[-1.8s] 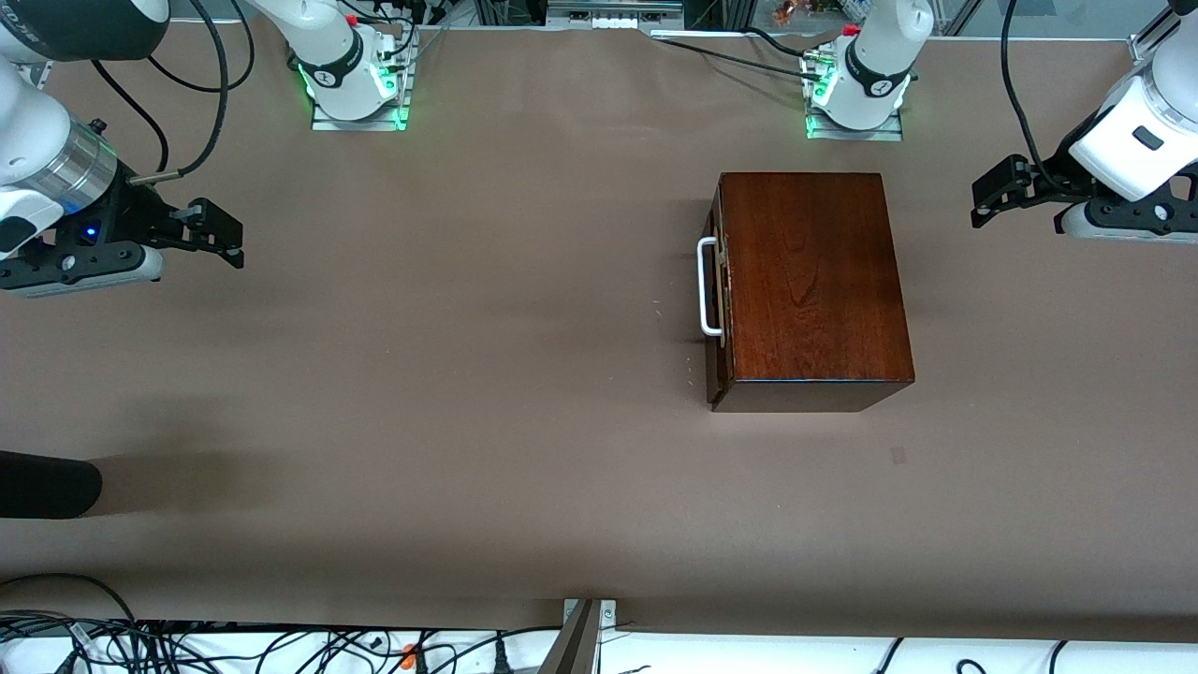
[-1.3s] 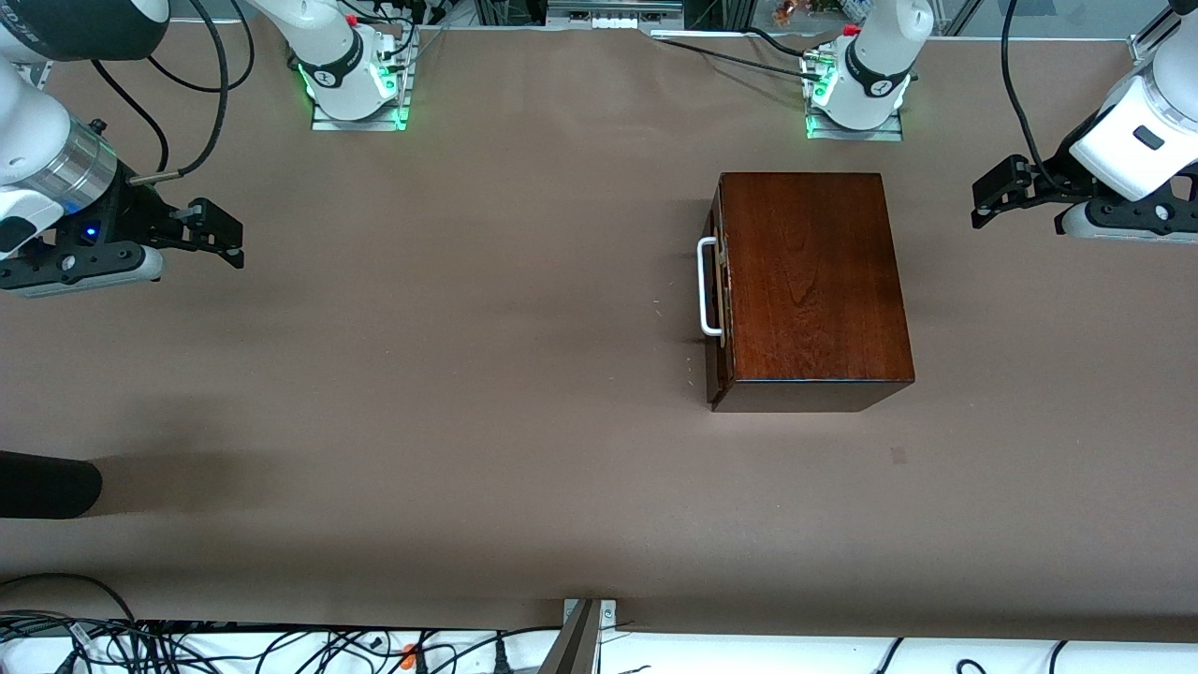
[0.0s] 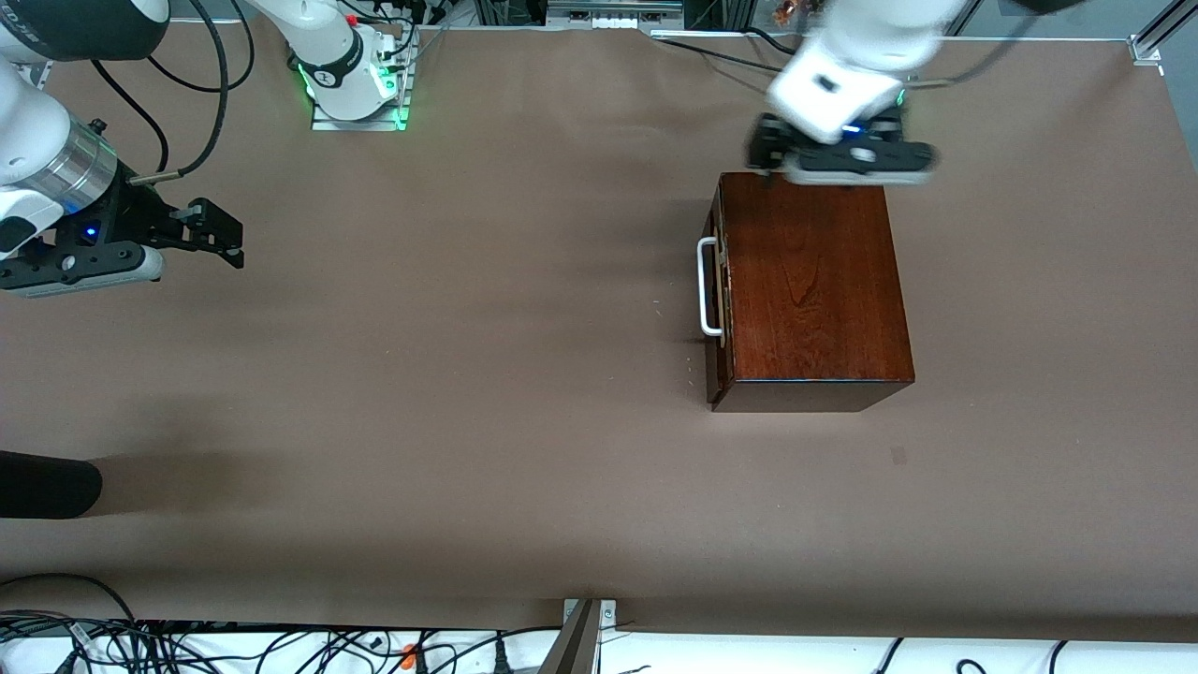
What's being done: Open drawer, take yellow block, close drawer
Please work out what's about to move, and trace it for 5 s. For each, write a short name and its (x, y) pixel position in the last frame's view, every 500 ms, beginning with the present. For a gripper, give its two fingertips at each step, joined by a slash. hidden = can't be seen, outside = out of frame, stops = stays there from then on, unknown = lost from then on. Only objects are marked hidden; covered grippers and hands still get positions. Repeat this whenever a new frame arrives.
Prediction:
wooden drawer with white handle: (797, 288) (797, 288) (797, 288) (797, 288) (797, 288) (794, 288) (783, 288) (760, 288) (732, 288) (708, 288) (696, 288)
yellow block: hidden hidden hidden hidden hidden hidden hidden (709, 264) (682, 264) (656, 265) (644, 266)
robot's left gripper: (766, 183)/(841, 183) (660, 207)/(726, 203) (649, 256)/(707, 255) (652, 270)/(706, 271) (660, 282)/(712, 281) (659, 291)/(709, 287) (639, 286)/(688, 283) (618, 286)/(668, 283) (594, 286)/(643, 284) (565, 285)/(614, 284) (547, 278)/(602, 276)

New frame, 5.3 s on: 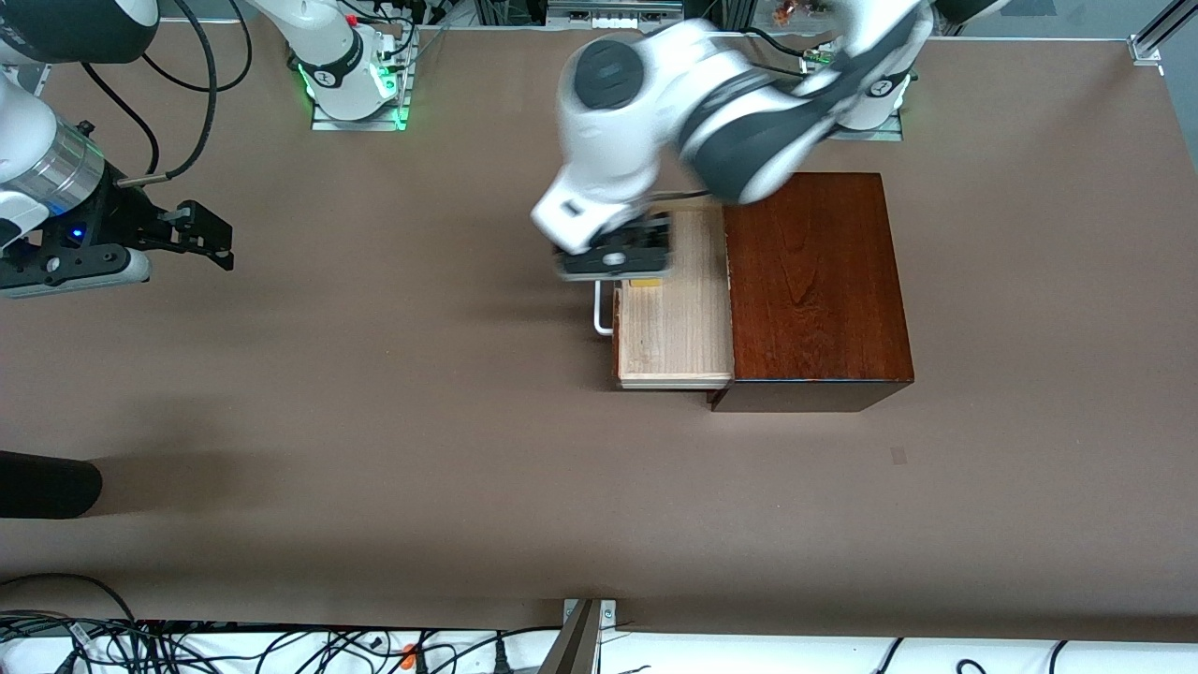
yellow block: (644, 266) (644, 266) (644, 266) (644, 266) (644, 266) (644, 266) (644, 266) (644, 267) (644, 270) (644, 274) (569, 296)
robot's left gripper: (584, 259)/(647, 258) (760, 259)/(834, 256) (886, 299)/(959, 296) (948, 312)/(1019, 318) (1035, 253)/(1115, 259) (1003, 206)/(1089, 217) (997, 207)/(1081, 218) (999, 211)/(1084, 222) (992, 226)/(1075, 236) (989, 227)/(1071, 238) (984, 230)/(1065, 240)
robot's right gripper: (150, 274)/(227, 264) (212, 271)/(285, 254) (418, 248)/(471, 206) (556, 242)/(571, 184) (616, 271)/(617, 215) (637, 289)/(634, 238) (648, 285)/(643, 238) (643, 290)/(641, 243) (642, 287)/(640, 251) (643, 286)/(642, 258) (617, 283)/(620, 250)

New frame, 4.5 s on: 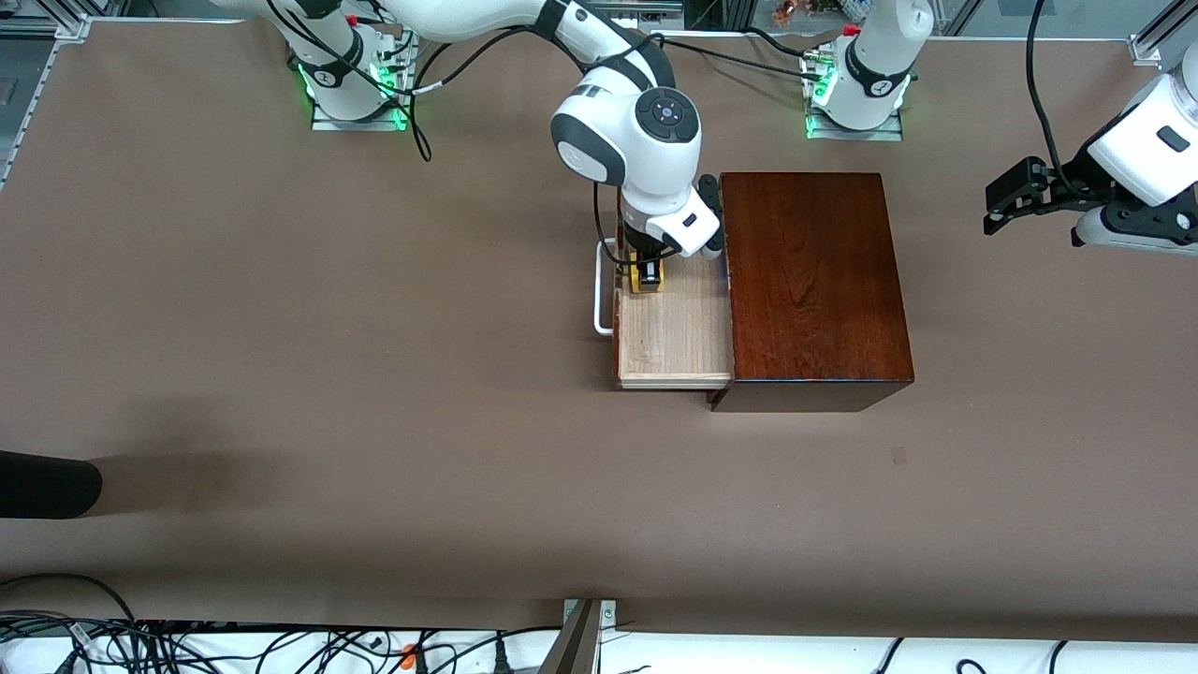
wooden drawer with white handle: (696, 288) (696, 288) (696, 288) (696, 288) (696, 288) (696, 288) (696, 288) (698, 288) (716, 288) (759, 288) (789, 288)
yellow block: (646, 273) (571, 295) (495, 317) (410, 332) (325, 347) (318, 357) (329, 365) stops
robot's left gripper: (989, 227)/(1071, 238) (984, 230)/(1065, 240) (929, 226)/(1008, 244) (756, 201)/(820, 237) (609, 178)/(640, 231) (586, 203)/(578, 255) (601, 244)/(589, 293) (606, 250)/(594, 299) (628, 258)/(620, 309) (671, 262)/(668, 315) (718, 271)/(718, 324)
robot's right gripper: (643, 286)/(642, 258) (619, 282)/(621, 250) (471, 328)/(488, 292) (311, 369)/(340, 339) (284, 355)/(315, 340) (304, 360)/(333, 353) (312, 364)/(341, 359) (260, 371)/(316, 363) (178, 283)/(248, 274) (145, 240)/(221, 233) (140, 242)/(216, 236)

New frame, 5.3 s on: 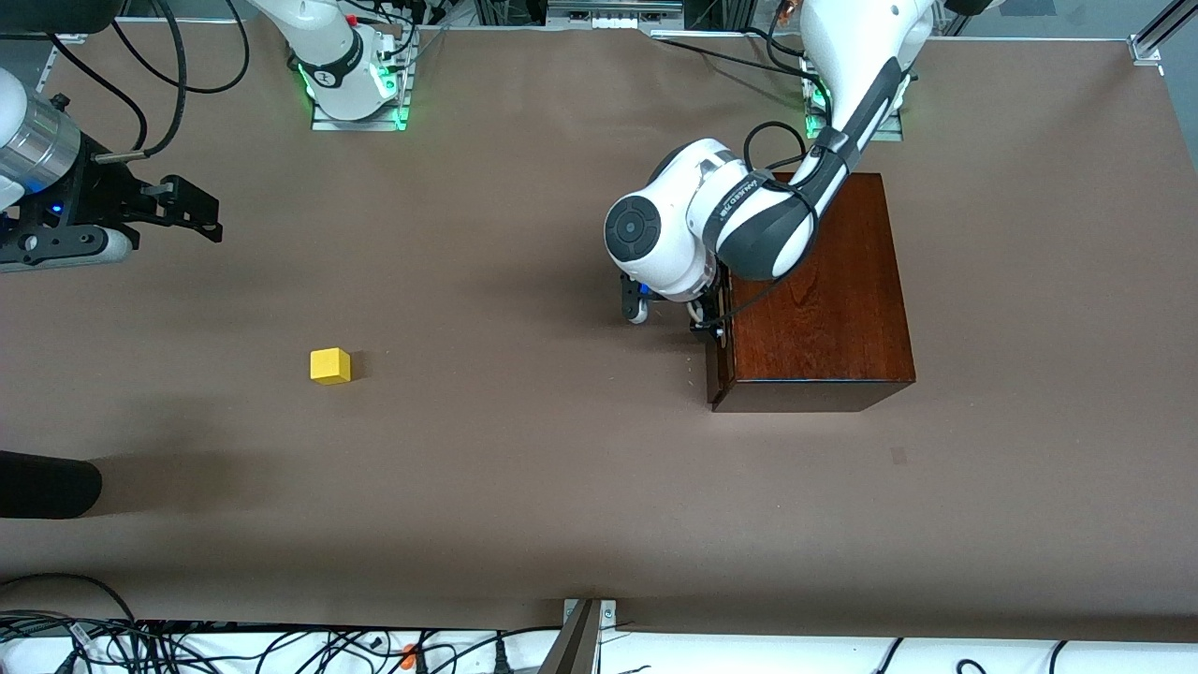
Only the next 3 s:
robot's left gripper: (718, 272)/(718, 325) (654, 243)/(671, 293) (655, 202)/(706, 237) (820, 221)/(901, 242) (930, 251)/(1012, 256) (989, 240)/(1067, 246) (994, 205)/(1074, 212)

